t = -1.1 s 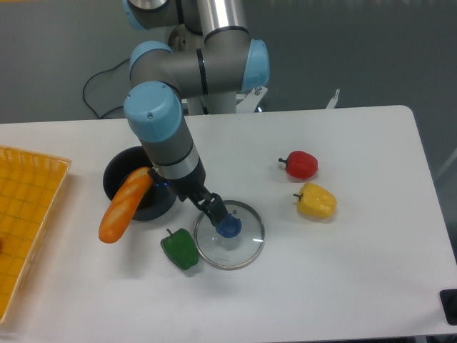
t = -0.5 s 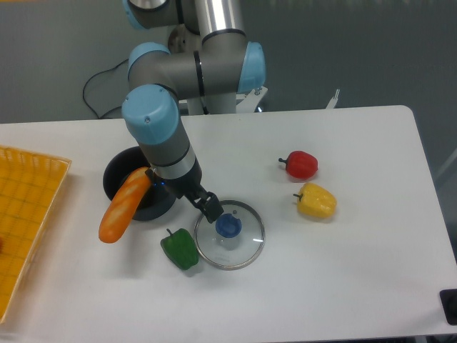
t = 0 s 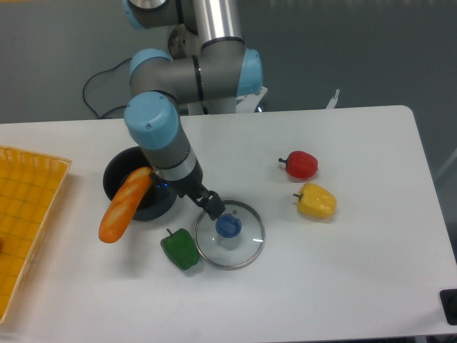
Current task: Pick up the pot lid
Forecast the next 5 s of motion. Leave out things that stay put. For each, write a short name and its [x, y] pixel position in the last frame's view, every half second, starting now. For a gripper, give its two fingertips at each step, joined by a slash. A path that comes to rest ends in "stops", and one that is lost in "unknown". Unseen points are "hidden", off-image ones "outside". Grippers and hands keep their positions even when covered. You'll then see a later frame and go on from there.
gripper: [211, 217]/[182, 196] [236, 219]/[204, 201] [245, 227]/[210, 213] [248, 240]/[215, 221] [247, 241]/[215, 223] [245, 239]/[213, 220] [243, 238]/[211, 220] [243, 237]/[213, 219] [235, 233]/[220, 224] [236, 234]/[221, 226] [234, 227]/[219, 217]

